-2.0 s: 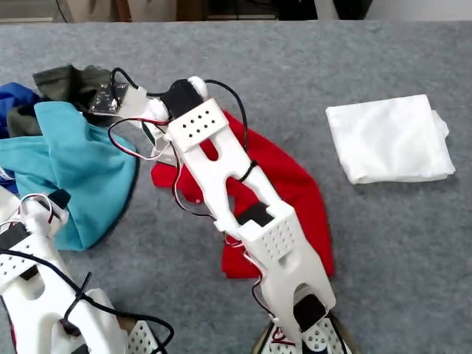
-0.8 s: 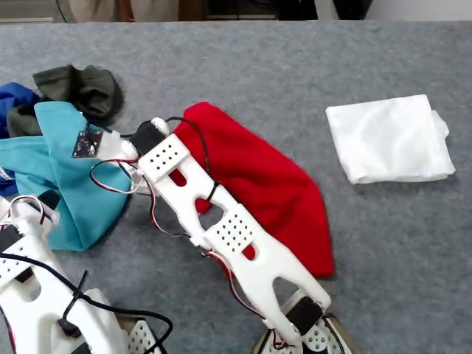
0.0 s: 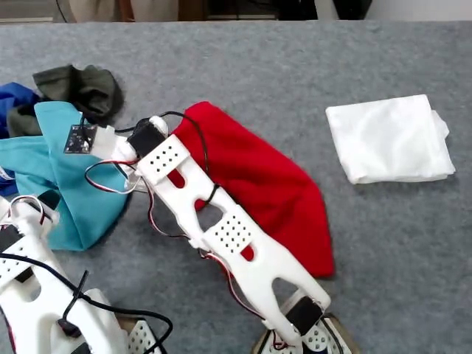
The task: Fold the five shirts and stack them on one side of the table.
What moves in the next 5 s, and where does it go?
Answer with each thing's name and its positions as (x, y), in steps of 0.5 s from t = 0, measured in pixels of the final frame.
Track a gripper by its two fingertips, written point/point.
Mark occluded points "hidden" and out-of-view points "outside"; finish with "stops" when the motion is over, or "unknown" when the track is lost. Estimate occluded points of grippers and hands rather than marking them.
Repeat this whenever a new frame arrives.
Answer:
red shirt: (251, 190) (251, 190) (251, 190) (251, 190) (251, 190) (250, 190) (249, 188) (234, 179) (236, 158) (246, 155) (260, 161)
left gripper: (54, 191)/(60, 197) (54, 191)/(60, 197) (54, 191)/(60, 197) (54, 191)/(60, 197) (54, 191)/(60, 197) (54, 191)/(60, 197) (54, 191)/(60, 197) (58, 189)/(64, 196) (130, 170)/(132, 178) (200, 170)/(201, 177) (234, 166)/(236, 174)
right gripper: (162, 159)/(150, 183) (153, 156)/(142, 181) (152, 156)/(142, 180) (151, 159)/(142, 180) (151, 172)/(144, 183) (148, 170)/(143, 176) (143, 148)/(138, 155) (151, 85)/(145, 90) (228, 23)/(221, 29) (300, 64)/(293, 69) (366, 113)/(360, 116)

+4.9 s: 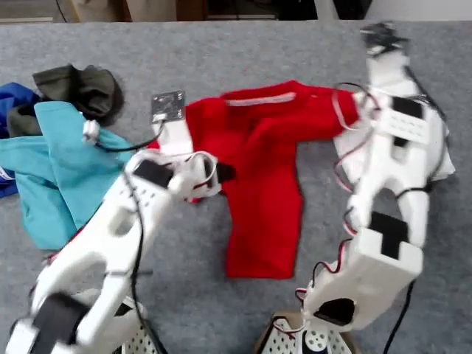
red shirt: (258, 160) (267, 166) (273, 170) (273, 170) (273, 170) (273, 170) (273, 170) (273, 170) (273, 170) (273, 166) (272, 159)
left gripper: (233, 168)/(235, 176) (239, 155)/(242, 164) (234, 150)/(248, 156) (217, 155)/(248, 156) (209, 156)/(242, 157) (211, 158)/(242, 160) (217, 162)/(248, 165) (222, 164)/(248, 170) (235, 168)/(249, 173) (239, 158)/(245, 161) (206, 122)/(213, 125)
right gripper: (363, 109)/(356, 113) (379, 128)/(373, 131) (389, 139)/(383, 142) (389, 139)/(383, 142) (389, 139)/(383, 142) (389, 139)/(383, 142) (389, 139)/(382, 142) (388, 139)/(381, 142) (388, 139)/(381, 142) (390, 129)/(383, 132) (402, 95)/(395, 98)

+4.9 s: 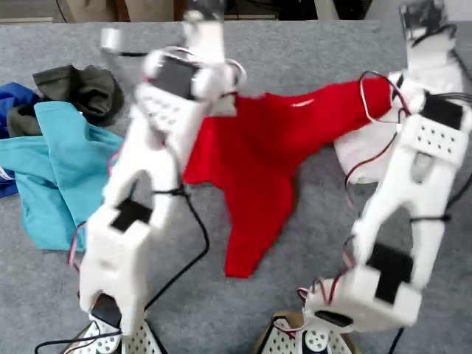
red shirt: (271, 153) (272, 181) (273, 208) (268, 216) (257, 194) (246, 172) (241, 164) (245, 178) (249, 192) (249, 182) (245, 156)
left gripper: (220, 113)/(226, 115) (151, 161)/(161, 163) (82, 209)/(95, 210) (52, 219)/(65, 220) (78, 173)/(89, 174) (104, 128)/(112, 128) (123, 116)/(130, 117) (133, 156)/(140, 157) (142, 196)/(150, 198) (117, 183)/(126, 185) (68, 136)/(80, 136)
right gripper: (397, 90)/(389, 93) (425, 114)/(419, 119) (454, 137)/(450, 145) (453, 136)/(448, 145) (406, 100)/(401, 106) (360, 63)/(353, 68) (335, 62)/(328, 66) (342, 116)/(335, 120) (350, 170)/(343, 174) (385, 138)/(377, 142) (438, 48)/(429, 51)

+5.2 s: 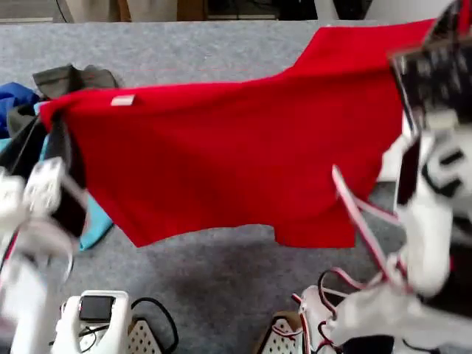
red shirt: (243, 144) (246, 184) (234, 179) (227, 165) (229, 178) (234, 196) (240, 204) (240, 205) stops
left gripper: (46, 114)/(58, 114) (37, 160)/(51, 160) (72, 122)/(84, 121) (102, 93)/(110, 91) (102, 127)/(109, 125) (110, 173)/(118, 171) (124, 209)/(132, 207) (128, 223)/(136, 222) (122, 232)/(133, 232) (108, 216)/(133, 217) (110, 202)/(138, 203)
right gripper: (463, 6)/(454, 9) (468, 32)/(457, 37) (376, 44)/(368, 48) (323, 49)/(316, 52) (323, 79)/(316, 83) (328, 129)/(322, 133) (332, 189)/(325, 193) (330, 213)/(323, 217) (335, 213)/(320, 223) (361, 182)/(318, 212) (357, 156)/(310, 186)

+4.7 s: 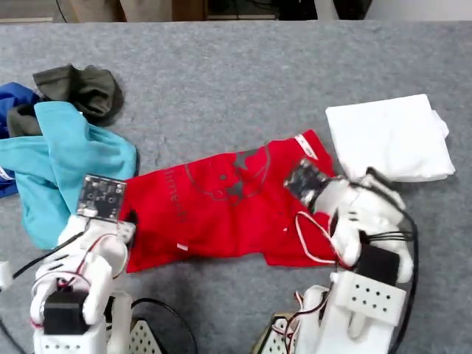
red shirt: (237, 205) (236, 205) (232, 203) (228, 200) stops
left gripper: (103, 210)/(133, 212) (114, 198)/(141, 198) (118, 188)/(138, 185) (118, 179)/(133, 174) (116, 184)/(128, 180) (115, 188)/(126, 184) (116, 184)/(127, 180) stops
right gripper: (370, 171)/(317, 208) (351, 149)/(307, 175) (336, 135)/(301, 152) (337, 117)/(307, 128) (349, 116)/(320, 126) (335, 156)/(306, 170) (310, 205)/(279, 223) (314, 222)/(283, 243) (317, 213)/(288, 245) (319, 199)/(291, 242) (322, 184)/(295, 240)

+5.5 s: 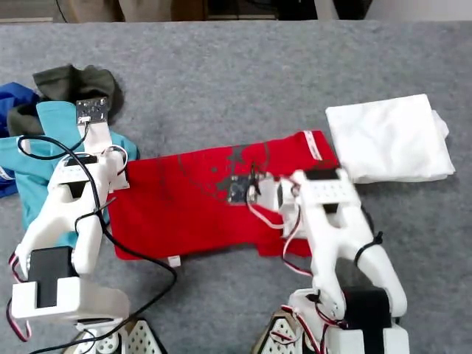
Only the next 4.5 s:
red shirt: (228, 197) (223, 189) (221, 187) (223, 189) (224, 191) (225, 192) (224, 191) stops
right gripper: (323, 168)/(295, 225) (295, 148)/(280, 184) (284, 136)/(268, 153) (298, 150)/(280, 176) (313, 163)/(292, 199) (323, 169)/(299, 213) (318, 148)/(291, 190) (312, 127)/(282, 168) (319, 109)/(284, 162) (324, 134)/(289, 194)

